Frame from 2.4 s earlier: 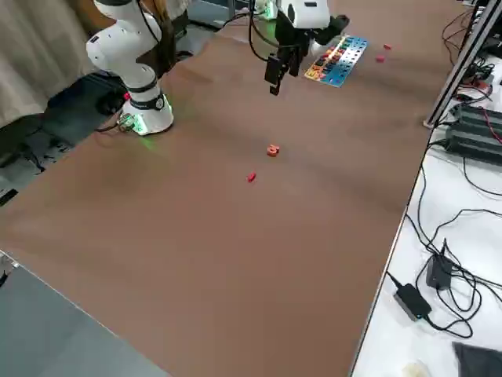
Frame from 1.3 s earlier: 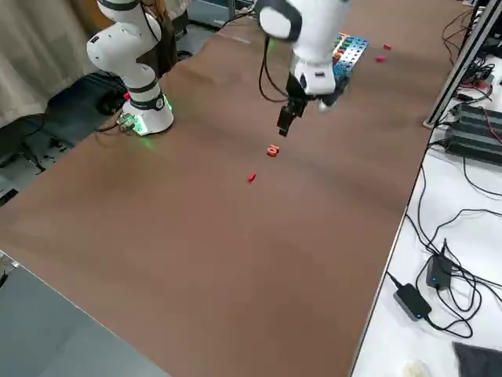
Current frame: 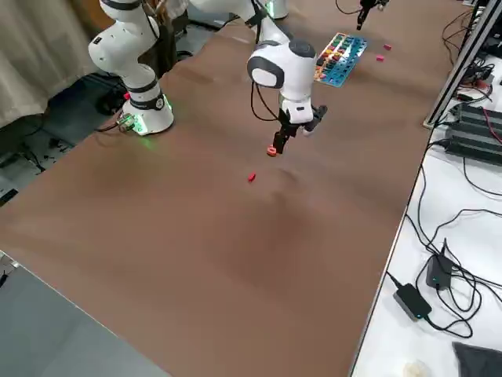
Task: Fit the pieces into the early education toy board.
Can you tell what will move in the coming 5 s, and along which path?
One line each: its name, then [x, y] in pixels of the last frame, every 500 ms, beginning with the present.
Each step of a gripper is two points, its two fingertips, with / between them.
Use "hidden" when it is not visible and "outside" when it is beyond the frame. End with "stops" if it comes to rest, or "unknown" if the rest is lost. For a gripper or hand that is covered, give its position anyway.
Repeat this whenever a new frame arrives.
blue number puzzle board: [337, 60] [337, 60] [337, 61] [336, 63] [331, 69] [326, 77] [320, 86] [315, 91] [312, 98] [309, 104] [307, 106]
left gripper: [275, 151]/[281, 153] [281, 156]/[286, 159] [279, 158]/[285, 160] [277, 160]/[283, 162] [274, 159]/[279, 161] [270, 157]/[276, 160] [267, 155]/[272, 158] [263, 153]/[268, 157] stops
right gripper: [357, 29]/[360, 30] [355, 33]/[357, 34] [353, 36]/[356, 37] [352, 39]/[355, 39] [347, 45]/[350, 45] [342, 51]/[345, 52] [336, 58]/[340, 59] [331, 63]/[334, 63] [328, 68]/[331, 68] [326, 73]/[330, 73] [343, 64]/[347, 65]

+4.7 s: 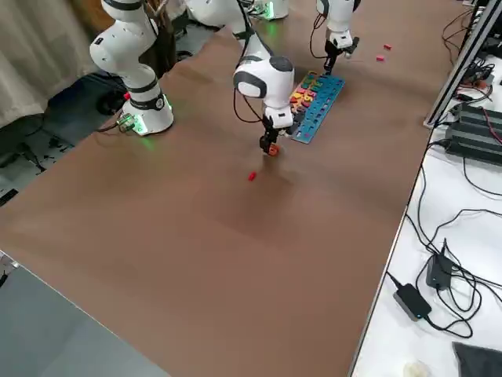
small pink piece: [380, 58] [380, 58] [380, 58] [380, 58] [380, 58] [380, 58] [380, 59] [380, 58] [380, 56] [351, 64] [321, 71]
right gripper: [325, 75]/[329, 75] [354, 56]/[358, 57] [373, 48]/[377, 49] [376, 54]/[380, 55] [377, 58]/[381, 58] [377, 58]/[381, 59] [377, 59]/[381, 60] [376, 59]/[380, 60] [376, 57]/[380, 57] [348, 64]/[352, 64] [318, 72]/[322, 73]

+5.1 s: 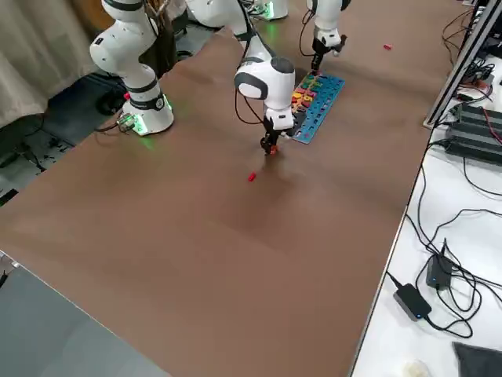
orange-red number piece: [271, 150] [272, 149] [272, 147] [280, 128] [290, 110] [295, 105] [295, 111] [296, 116] [296, 119] stops
left gripper: [264, 149]/[268, 154] [264, 148]/[268, 153] [264, 146]/[268, 151] [273, 127]/[277, 132] [283, 109]/[287, 113] [288, 104]/[293, 109] [288, 110]/[293, 115] [289, 115]/[293, 120] [289, 119]/[293, 123] stops

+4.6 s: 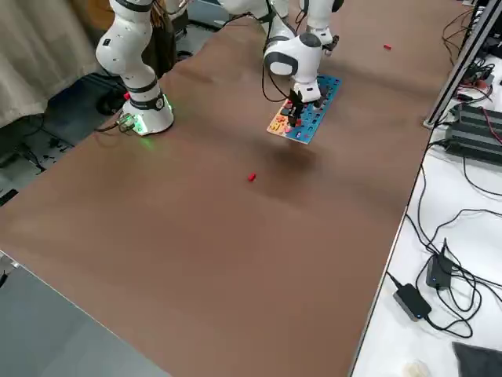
right gripper: [307, 75]/[311, 75] [306, 74]/[310, 75] [306, 73]/[310, 74] [314, 67]/[318, 68] [325, 60]/[329, 60] [346, 49]/[350, 50] [369, 39]/[373, 39] [388, 30]/[392, 31] [392, 33]/[396, 34] [391, 36]/[394, 37] [387, 39]/[390, 41]

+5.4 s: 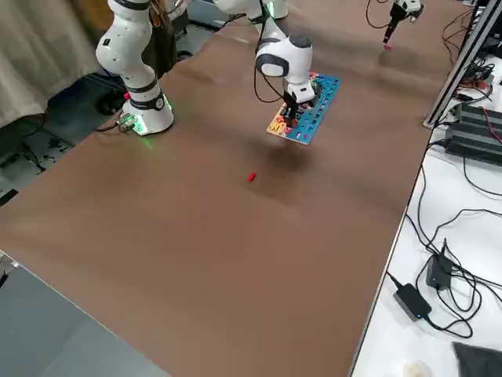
small pinkish-red piece: [387, 47] [387, 47] [387, 47] [387, 47] [387, 47] [386, 44] [383, 39] [381, 35] [352, 47] [333, 61] [324, 70]
left gripper: [284, 122]/[289, 126] [283, 123]/[288, 127] [282, 123]/[287, 128] [282, 123]/[287, 128] [282, 123]/[287, 128] [282, 122]/[287, 127] [282, 120]/[287, 125] [282, 119]/[286, 123] [282, 118]/[286, 123] [276, 139]/[281, 143] [266, 161]/[273, 165]
right gripper: [383, 42]/[387, 43] [382, 43]/[386, 44] [382, 44]/[385, 45] [382, 44]/[386, 46] [383, 45]/[387, 46] [381, 42]/[384, 43] [378, 37]/[382, 39] [375, 33]/[379, 35] [346, 45]/[350, 47] [327, 59]/[331, 61] [319, 69]/[323, 71]

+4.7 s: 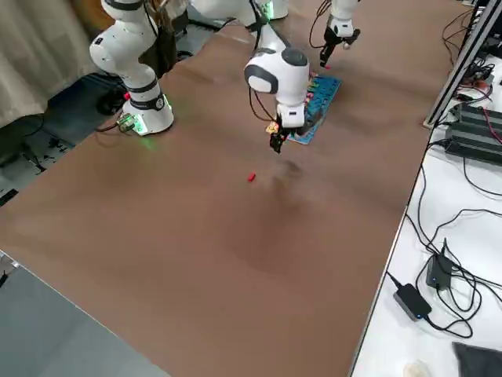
small pinkish-red piece: [326, 67] [323, 73] [321, 74] [319, 75] stops
left gripper: [273, 149]/[278, 153] [262, 169]/[269, 173] [255, 174]/[263, 178] [250, 177]/[258, 180] [247, 177]/[255, 181] [246, 177]/[255, 181] [244, 177]/[254, 182] [243, 176]/[253, 182] [241, 175]/[252, 182] stops
right gripper: [320, 65]/[324, 67] [318, 72]/[322, 73] [316, 74]/[320, 75] [314, 75]/[318, 77] [314, 76]/[318, 77] [314, 76]/[318, 77] [314, 76]/[318, 77] [313, 76]/[317, 77] [313, 76]/[317, 77] [312, 75]/[317, 77] [326, 66]/[330, 67]

